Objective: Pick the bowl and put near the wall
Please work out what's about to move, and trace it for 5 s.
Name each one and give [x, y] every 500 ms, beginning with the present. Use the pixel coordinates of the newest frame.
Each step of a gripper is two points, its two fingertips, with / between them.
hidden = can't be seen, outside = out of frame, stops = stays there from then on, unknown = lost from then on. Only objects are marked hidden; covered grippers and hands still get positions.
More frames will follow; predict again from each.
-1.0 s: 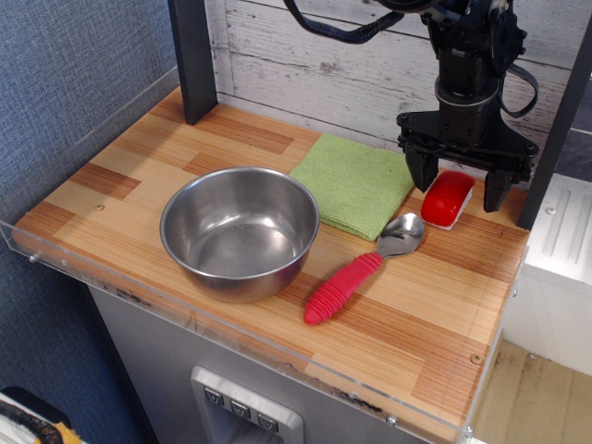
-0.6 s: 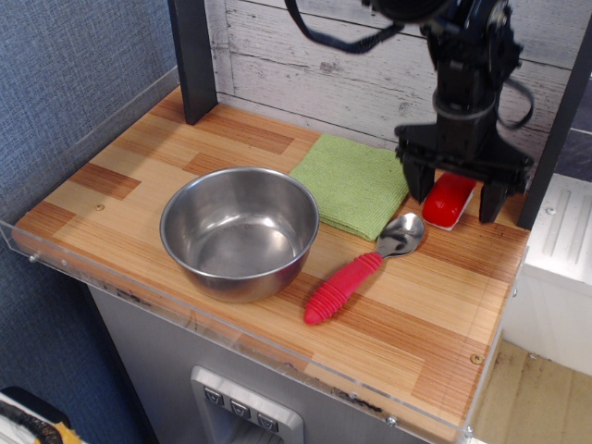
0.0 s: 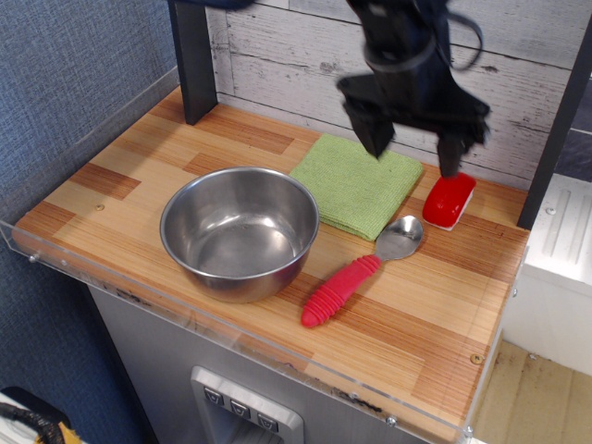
steel bowl: [240, 233] [250, 227] [242, 232] [237, 214] [231, 178] [201, 138] [327, 120] [364, 148] [363, 154] [336, 135] [337, 139]
black robot gripper: [376, 156]/[449, 177] [313, 210]/[372, 235] [274, 249]/[327, 277] [285, 249]/[309, 262] [281, 215]/[293, 223] [263, 168]/[276, 176] [377, 151]/[388, 157] [417, 179]/[428, 186] [413, 187]/[426, 193] [390, 163]/[402, 169] [390, 166]/[401, 172]

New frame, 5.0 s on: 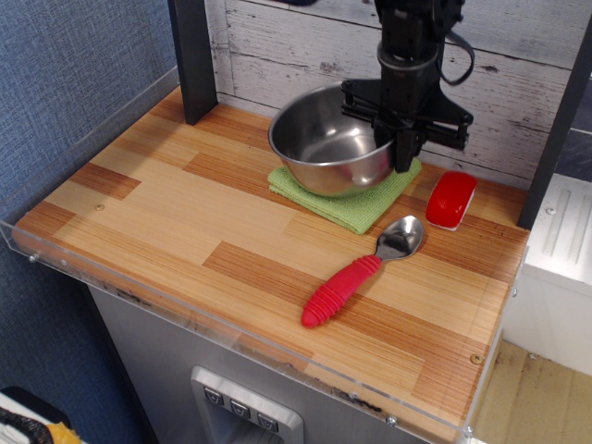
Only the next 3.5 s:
black robot gripper: [390, 166]/[401, 172] [385, 181]/[403, 189] [358, 182]/[402, 198] [318, 181]/[384, 202] [305, 214]/[369, 235] [299, 223]/[362, 245] stops

